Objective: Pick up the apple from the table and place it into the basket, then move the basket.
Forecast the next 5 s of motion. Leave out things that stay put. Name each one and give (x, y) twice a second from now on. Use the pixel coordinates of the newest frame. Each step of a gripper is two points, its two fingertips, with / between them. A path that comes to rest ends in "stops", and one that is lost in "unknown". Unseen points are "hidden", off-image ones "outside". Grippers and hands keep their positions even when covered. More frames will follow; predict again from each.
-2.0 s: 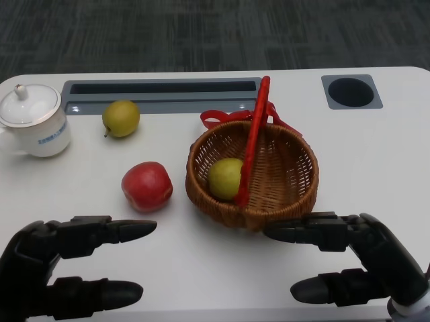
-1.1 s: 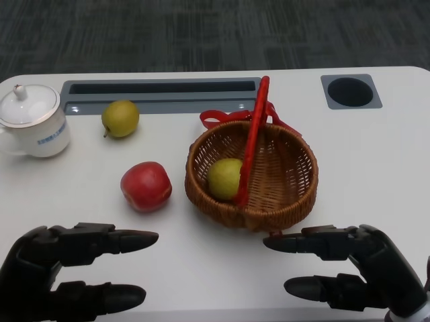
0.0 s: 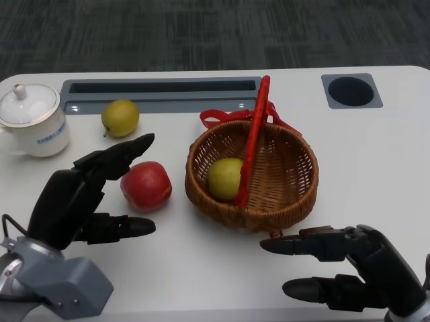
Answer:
red apple: (146, 187) (146, 187) (151, 188) (154, 187) (153, 174) (154, 143) (167, 129) (202, 140) (231, 173) (274, 173) (267, 191)
yellow-green pear: (227, 178) (227, 178) (227, 178) (227, 178) (227, 178) (227, 178) (227, 178) (227, 178) (225, 175) (238, 164) (226, 176)
left gripper: (153, 136)/(155, 226) (160, 143)/(162, 217) (164, 151)/(167, 218) (169, 152)/(170, 214) (164, 139)/(170, 199) (160, 103)/(177, 176) (172, 83)/(189, 168) (213, 95)/(219, 182) (233, 110)/(229, 193) (230, 94)/(225, 185) (210, 115)/(203, 204)
right gripper: (261, 244)/(284, 288) (263, 247)/(286, 292) (267, 250)/(290, 295) (272, 255)/(295, 302) (273, 256)/(296, 303) (272, 257)/(295, 303) (269, 261)/(293, 305) (268, 265)/(291, 310) (268, 265)/(291, 310) (285, 233)/(308, 277) (301, 166)/(330, 208)

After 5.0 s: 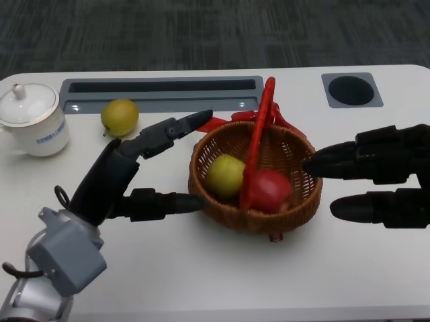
red apple: (267, 193) (271, 183) (273, 187) (274, 183) (273, 177) (273, 172) (279, 160) (310, 144) (332, 137) (345, 134) (358, 132)
wicker basket with red handle: (255, 172) (255, 172) (255, 172) (255, 173) (257, 175) (255, 170) (262, 155) (297, 131) (320, 119) (334, 114) (347, 110)
yellow-green pear: (226, 176) (227, 183) (227, 188) (228, 191) (236, 197) (239, 193) (239, 171) (269, 138) (293, 124) (307, 119) (320, 113)
left gripper: (212, 113)/(205, 203) (186, 144)/(179, 226) (178, 157)/(171, 236) (178, 160)/(170, 237) (177, 162)/(170, 239) (176, 163)/(170, 239) (175, 162)/(171, 236) (168, 166)/(166, 239) (162, 180)/(160, 252) (160, 196)/(156, 267) (157, 212)/(152, 282)
right gripper: (303, 166)/(331, 208) (275, 170)/(307, 208) (258, 183)/(291, 220) (270, 200)/(298, 235) (267, 207)/(294, 237) (267, 205)/(289, 238) (279, 182)/(297, 210) (312, 157)/(323, 184) (328, 140)/(335, 170) (338, 118)/(341, 162) (348, 95)/(347, 153)

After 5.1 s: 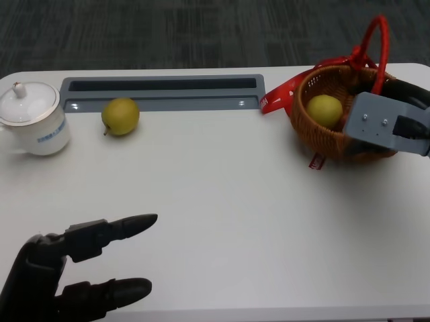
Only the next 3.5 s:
left gripper: (157, 217)/(150, 286) (159, 216)/(153, 281) (158, 217)/(152, 281) (158, 211)/(151, 274) (159, 203)/(150, 265) (159, 195)/(151, 257) (159, 197)/(150, 259) (159, 201)/(149, 263)
right gripper: (351, 89)/(349, 151) (378, 86)/(376, 148) (414, 76)/(412, 140) (422, 92)/(424, 177) (423, 115)/(429, 225) (343, 156)/(350, 259) (265, 182)/(286, 271) (236, 187)/(259, 257)

